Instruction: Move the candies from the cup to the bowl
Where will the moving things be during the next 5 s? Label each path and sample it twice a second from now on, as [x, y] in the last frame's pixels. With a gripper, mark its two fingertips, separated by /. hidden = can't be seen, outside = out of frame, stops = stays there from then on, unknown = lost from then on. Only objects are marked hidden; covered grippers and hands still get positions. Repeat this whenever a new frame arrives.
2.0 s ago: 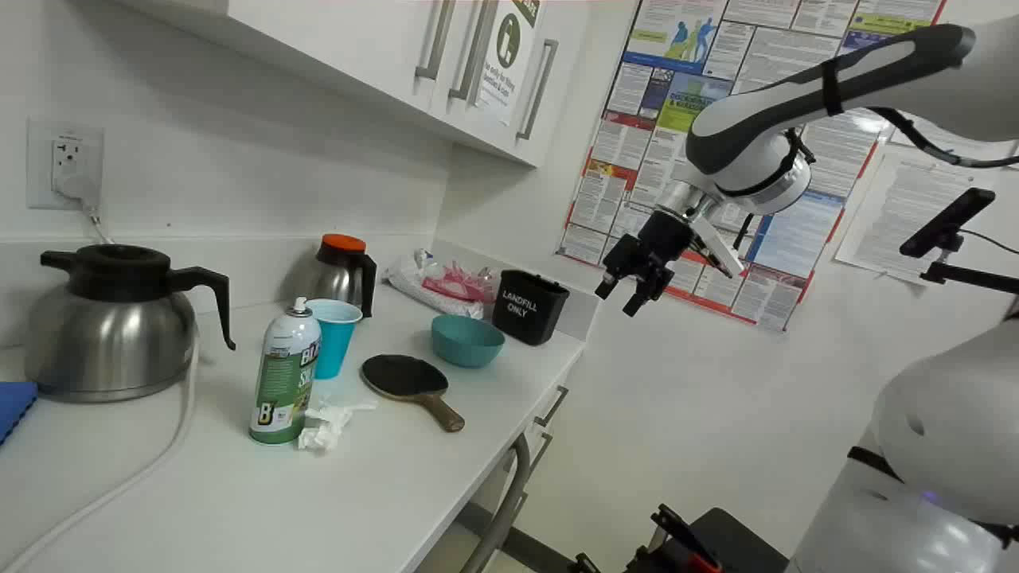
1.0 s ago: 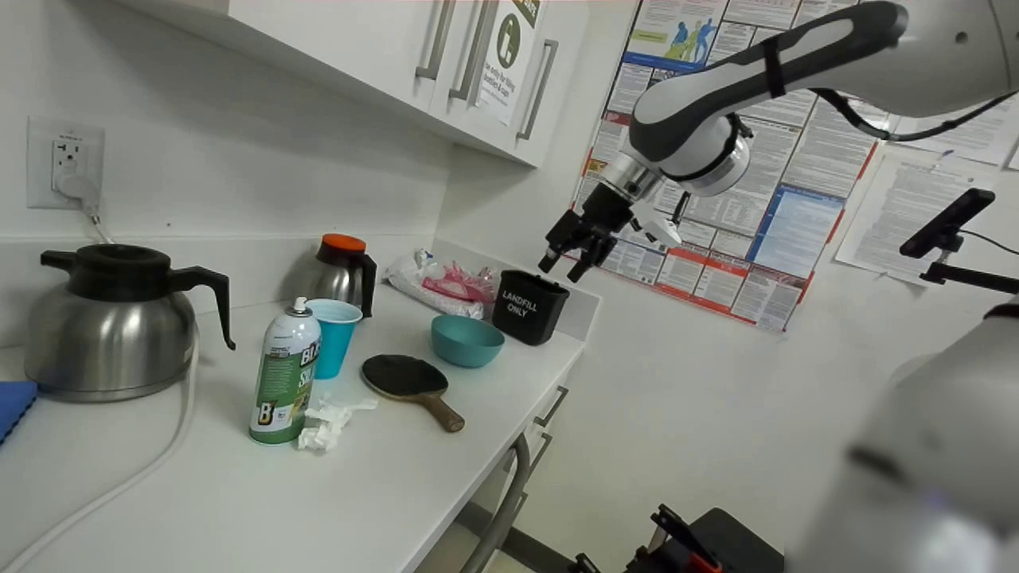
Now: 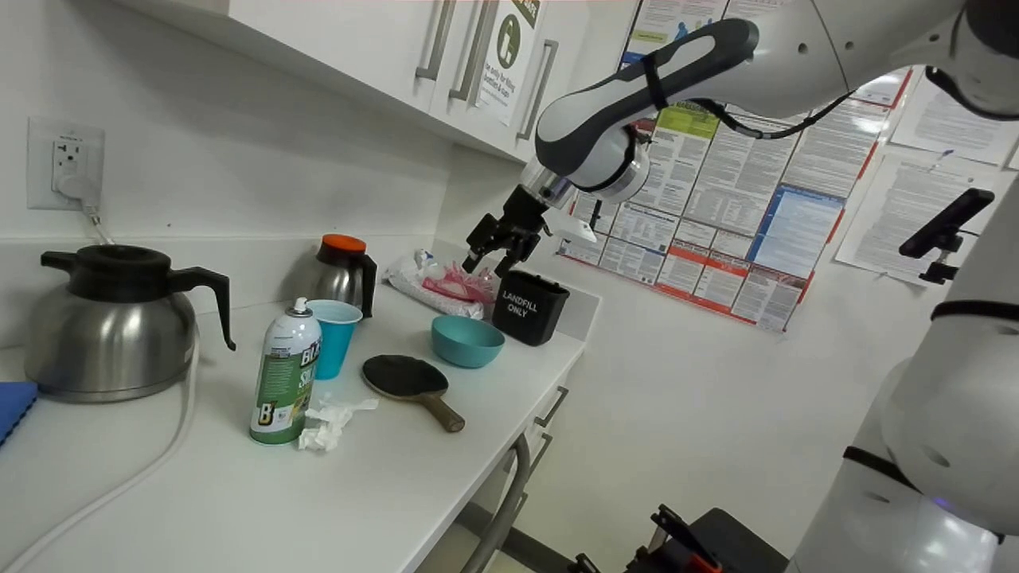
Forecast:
blue plastic cup: [330, 337] [330, 337] [330, 337] [330, 337] [330, 337] [334, 334] [346, 322] [357, 311] [413, 293] [488, 278] [524, 275]
gripper: [497, 274]/[468, 270] [457, 267]/[426, 263] [415, 287]/[381, 288] [394, 305]/[360, 311] [377, 310]/[341, 316] [355, 324]/[332, 328] [338, 324]/[336, 324] [348, 309]/[347, 309] [418, 282]/[417, 282] [500, 266]/[499, 266] [527, 262]/[526, 263]

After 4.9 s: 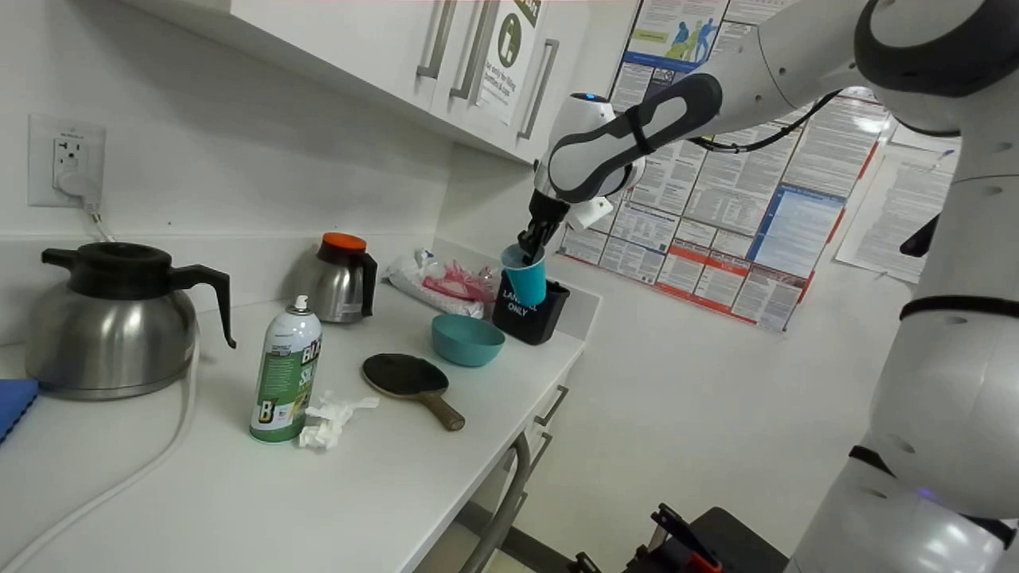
blue plastic cup: [525, 275] [520, 276] [514, 278] [499, 268] [489, 267] [485, 270] hidden hidden hidden hidden hidden
gripper: [527, 263]/[526, 263] [523, 262]/[522, 263] [516, 266]/[515, 267] [497, 254]/[496, 254] [489, 252]/[488, 253] [489, 253]/[489, 254] [479, 260]/[479, 261] [478, 274]/[478, 275] [488, 278]/[487, 279] stops

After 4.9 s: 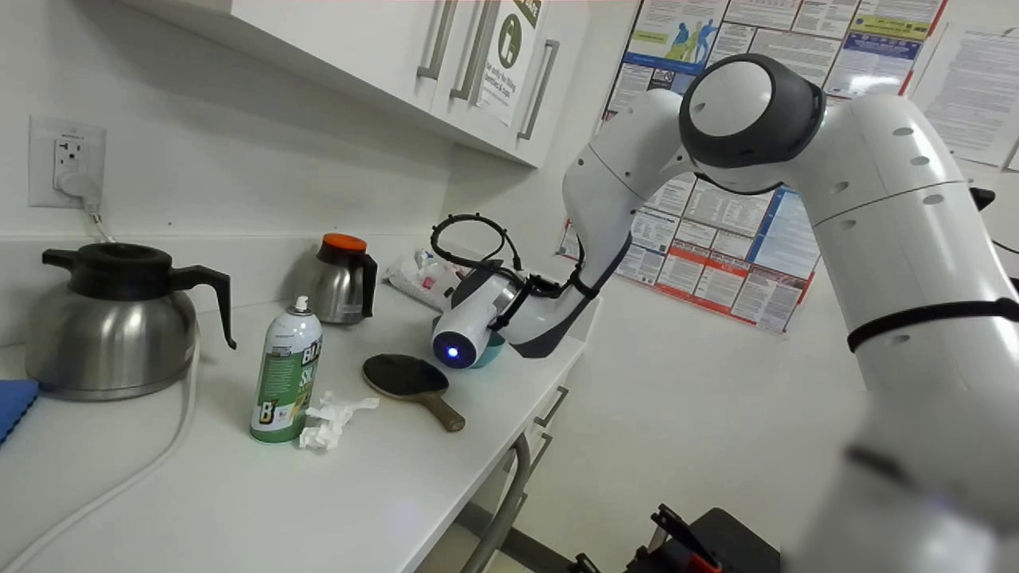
blue plastic cup: hidden hidden hidden hidden [473, 267] [447, 261] [409, 263] [387, 268] [372, 280] [373, 306] [366, 321]
gripper: [489, 280]/[489, 281] [488, 279]/[488, 280] [492, 272]/[492, 273] [493, 262]/[493, 263] [476, 252]/[475, 253] [450, 250]/[450, 251] [416, 251]/[415, 252] [387, 253]/[386, 253] [377, 270]/[376, 270] [377, 296]/[376, 297] [374, 314]/[374, 314]

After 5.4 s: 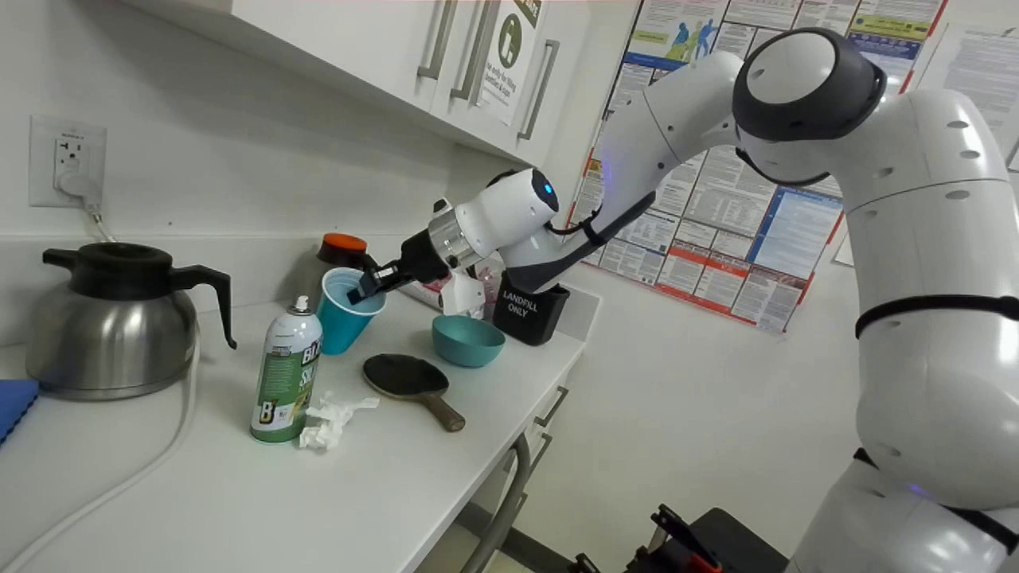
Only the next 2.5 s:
blue plastic cup: [347, 310] [350, 326] [354, 342] [352, 354] [341, 354] [341, 355]
gripper: [351, 299]/[350, 299] [364, 328]/[363, 328] [369, 344]/[368, 344] [362, 344]/[360, 344] [360, 340]/[338, 343] [385, 306]/[353, 313]

